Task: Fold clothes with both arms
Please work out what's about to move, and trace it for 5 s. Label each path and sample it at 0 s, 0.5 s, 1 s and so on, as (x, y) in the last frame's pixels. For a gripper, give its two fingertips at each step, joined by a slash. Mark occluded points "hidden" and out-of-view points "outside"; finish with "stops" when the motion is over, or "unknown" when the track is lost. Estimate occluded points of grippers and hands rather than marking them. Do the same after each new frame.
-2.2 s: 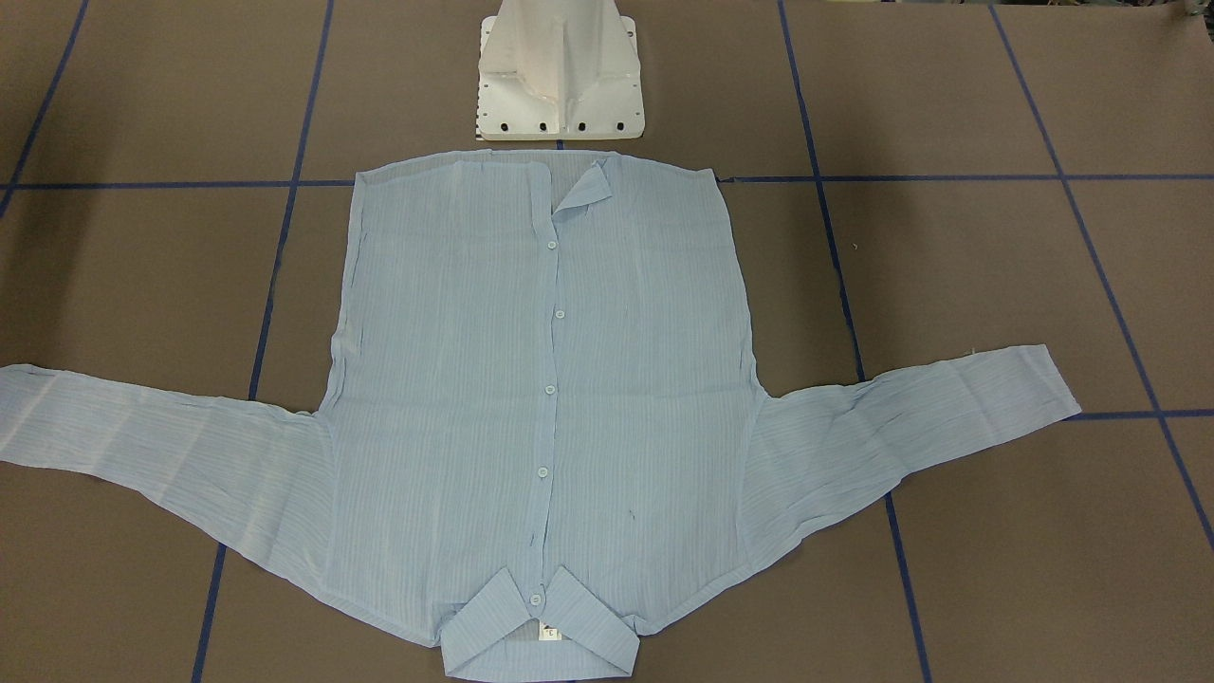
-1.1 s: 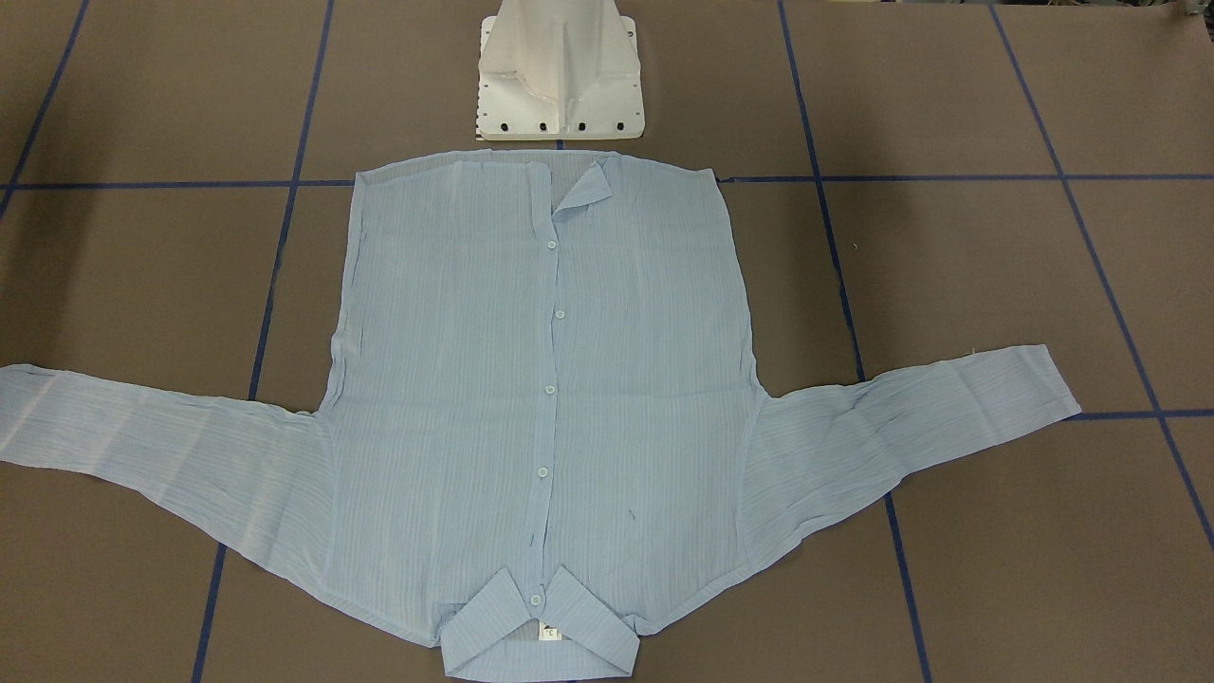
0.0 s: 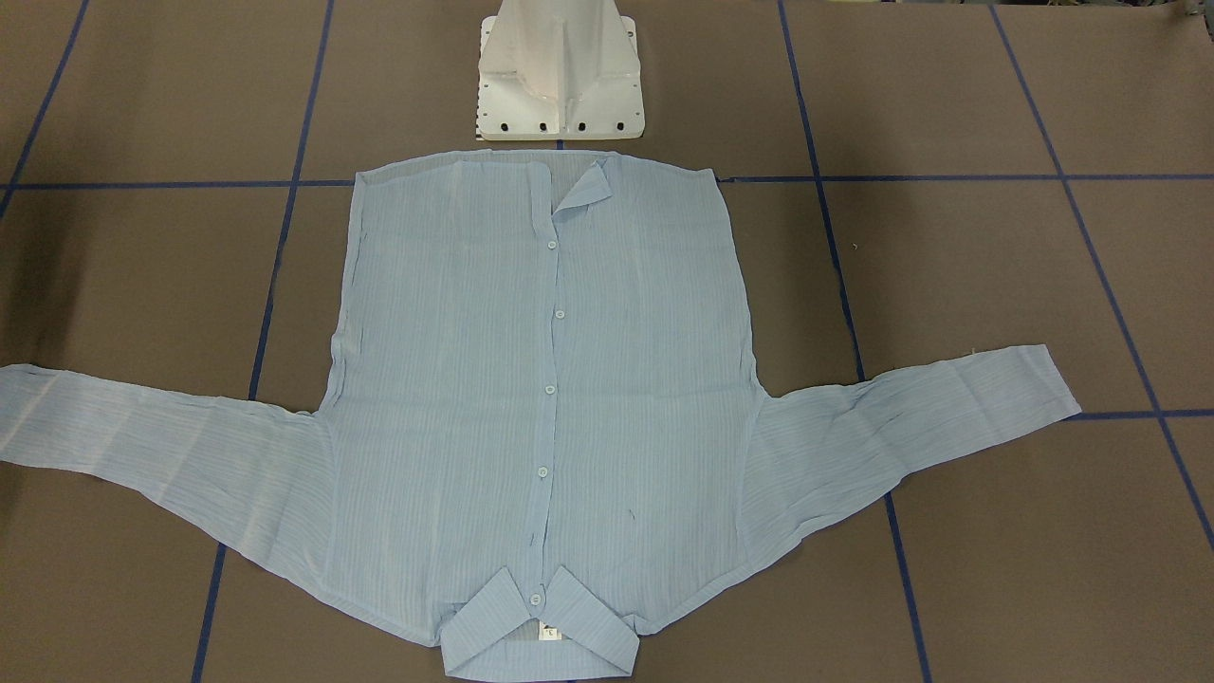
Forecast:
light blue button-up shirt: (541, 410) (541, 410) (541, 410) (541, 410) (541, 410) (541, 410) (548, 410) (558, 410) (568, 410) (573, 409) (579, 408)
robot's right gripper: outside outside outside outside outside outside outside (51, 419)/(51, 419) (268, 433)/(268, 433) (487, 459)/(486, 459) (592, 443)/(592, 443)

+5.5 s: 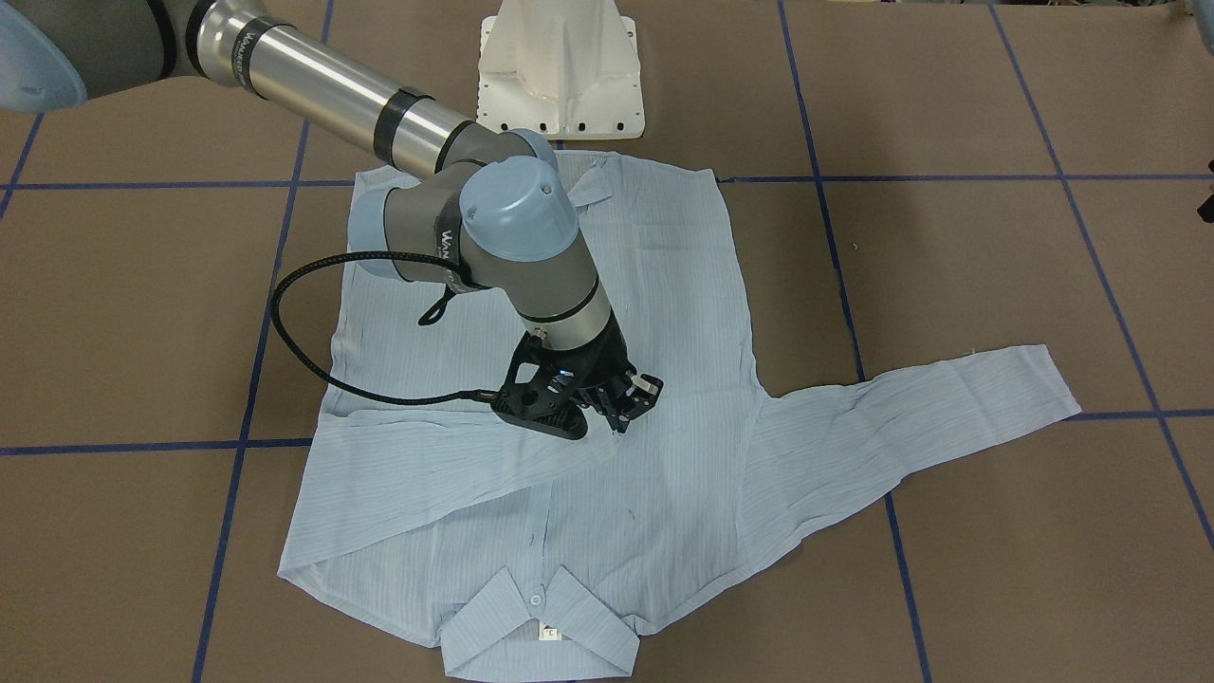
light blue button-up shirt: (584, 408) (584, 408) (584, 408) (584, 408) (584, 408) (584, 408) (584, 408) (578, 408) (565, 408) (551, 408) (541, 408)
robot's left gripper: outside/(1204, 220) (1200, 284)/(1128, 269) (1130, 353)/(1070, 346) (1088, 357)/(1038, 356) (1065, 353)/(1023, 354) (1056, 351)/(1028, 352) (1045, 349)/(1045, 349) (1010, 346)/(1010, 346) (858, 374)/(858, 374) (605, 363)/(605, 363) (493, 350)/(493, 350)
robot's right gripper: (622, 427)/(621, 427) (661, 426)/(616, 414) (672, 412)/(602, 393) (618, 399)/(550, 378) (598, 399)/(531, 377) (582, 400)/(516, 378) (574, 405)/(508, 382) (523, 419)/(459, 392) (354, 417)/(292, 396) (251, 408)/(188, 389) (233, 407)/(169, 388)

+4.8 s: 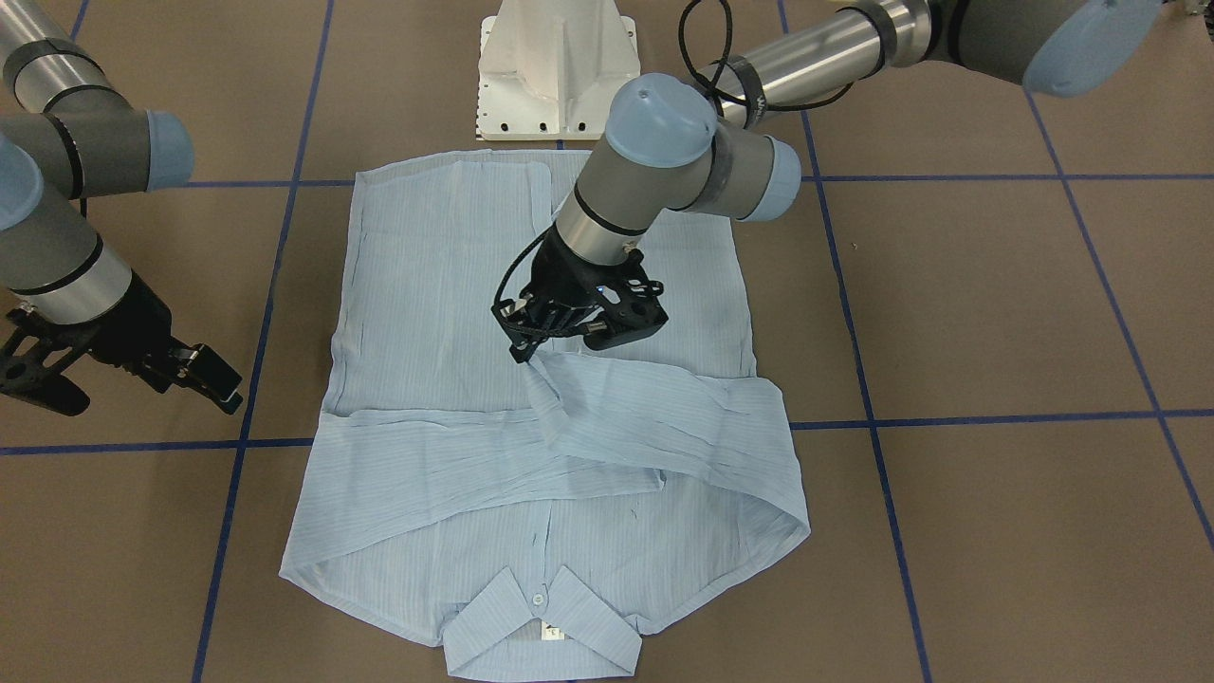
robot's left gripper: (520, 358)/(520, 358) (473, 347)/(473, 347) (487, 323)/(426, 331) (573, 273)/(505, 272) (667, 240)/(599, 227) (688, 226)/(620, 210) (694, 230)/(625, 214) (696, 231)/(627, 216) (699, 234)/(630, 219) (717, 208)/(656, 203) (722, 169)/(669, 174)
robot's right gripper: (235, 407)/(172, 388) (231, 408)/(168, 388) (225, 392)/(163, 373) (285, 292)/(231, 272) (355, 211)/(310, 187) (365, 186)/(327, 160) (384, 193)/(349, 168) (378, 193)/(347, 170) (367, 187)/(357, 180) (365, 166)/(364, 166) (357, 164)/(357, 164)

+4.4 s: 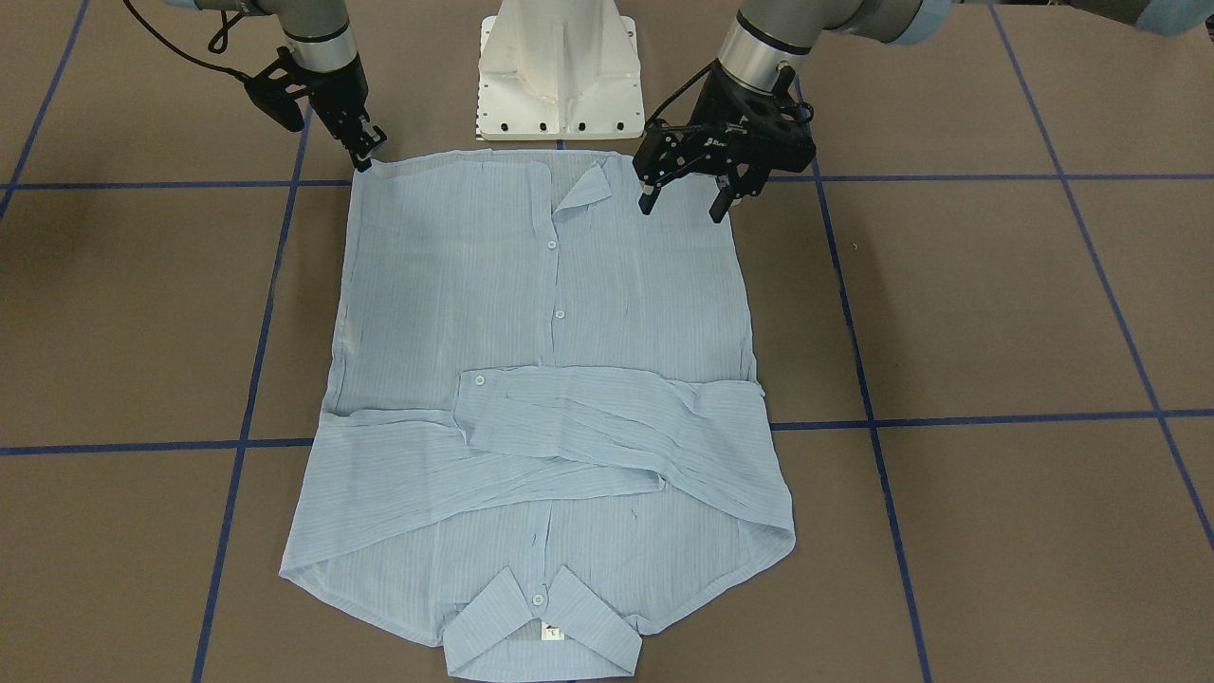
light blue button-up shirt: (539, 408) (539, 408) (539, 408) (539, 408) (539, 408) (539, 408) (537, 402) (533, 392) (531, 385) (531, 391) (533, 422)
robot's left gripper: (710, 222)/(646, 213) (723, 177)/(668, 179) (719, 156)/(673, 165) (716, 161)/(676, 170) (716, 169)/(683, 177) (710, 179)/(698, 182) (704, 177)/(703, 178) (689, 134)/(689, 134) (685, 113)/(685, 113) (692, 156)/(692, 156) (732, 238)/(732, 239)
robot's right gripper: (365, 170)/(364, 170) (361, 163)/(360, 163) (355, 163)/(355, 163) (355, 163)/(354, 163) (354, 163)/(354, 163) (353, 163)/(353, 163) (352, 164)/(352, 164) (337, 149)/(336, 149) (321, 144)/(321, 143) (303, 178)/(303, 178) (293, 238)/(293, 238)

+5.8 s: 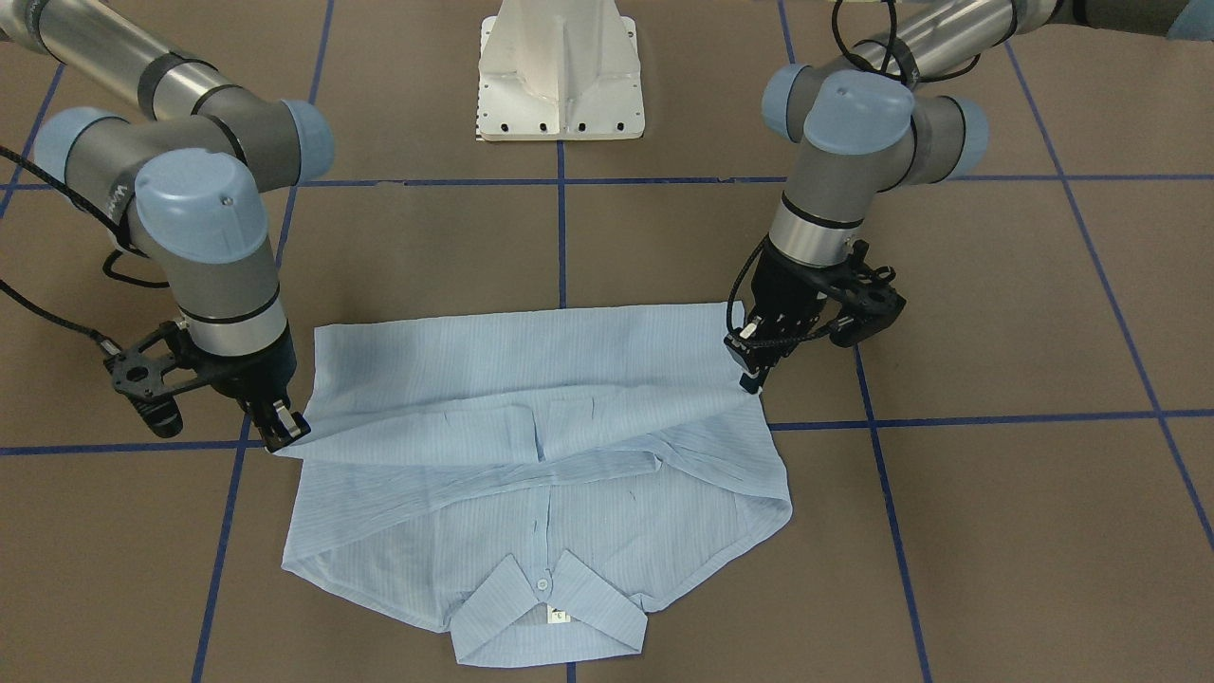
light blue button-up shirt: (535, 469) (535, 472) (535, 476) (535, 479) (535, 480) (535, 480) (535, 480) (535, 479) (533, 475) (523, 455) (487, 384)
robot's left gripper: (750, 388)/(750, 388) (767, 455)/(767, 455) (777, 480)/(776, 480) (780, 500)/(780, 501) (788, 508)/(787, 509) (801, 515)/(789, 523) (803, 511)/(787, 520) (807, 509)/(791, 518) (814, 503)/(798, 512) (805, 494)/(789, 503) (758, 403)/(741, 407)
robot's right gripper: (278, 442)/(277, 442) (294, 509)/(294, 509) (290, 534)/(290, 534) (281, 540)/(281, 539) (293, 547)/(283, 537) (305, 521)/(260, 478) (330, 401)/(290, 363) (353, 376)/(316, 340) (344, 360)/(339, 355) (316, 304)/(316, 303) (319, 150)/(319, 150)

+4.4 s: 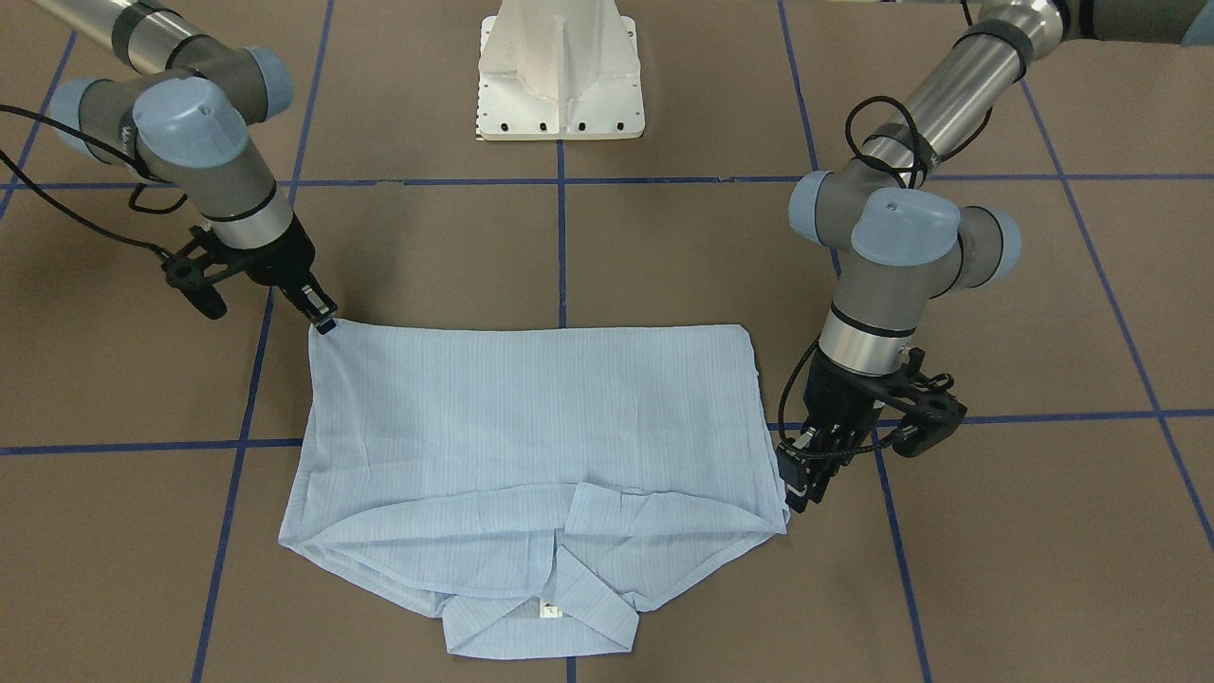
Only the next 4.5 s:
light blue button-up shirt: (531, 472) (496, 401) (461, 329) (425, 257) (425, 256) (425, 256) (425, 256) (425, 256) (440, 270) (486, 313)
robot's left gripper: (810, 499)/(794, 508) (771, 429)/(755, 435) (694, 308)/(677, 310) (658, 252)/(634, 255) (649, 232)/(610, 242) (644, 248)/(605, 261) (640, 258)/(603, 272) (640, 261)/(607, 273) (630, 278)/(630, 278) (673, 360)/(673, 360)
robot's right gripper: (328, 328)/(327, 328) (308, 189)/(308, 189) (349, 62)/(349, 61) (363, 51)/(332, 30) (345, 191)/(304, 155) (296, 299)/(254, 266) (288, 317)/(246, 283) stops

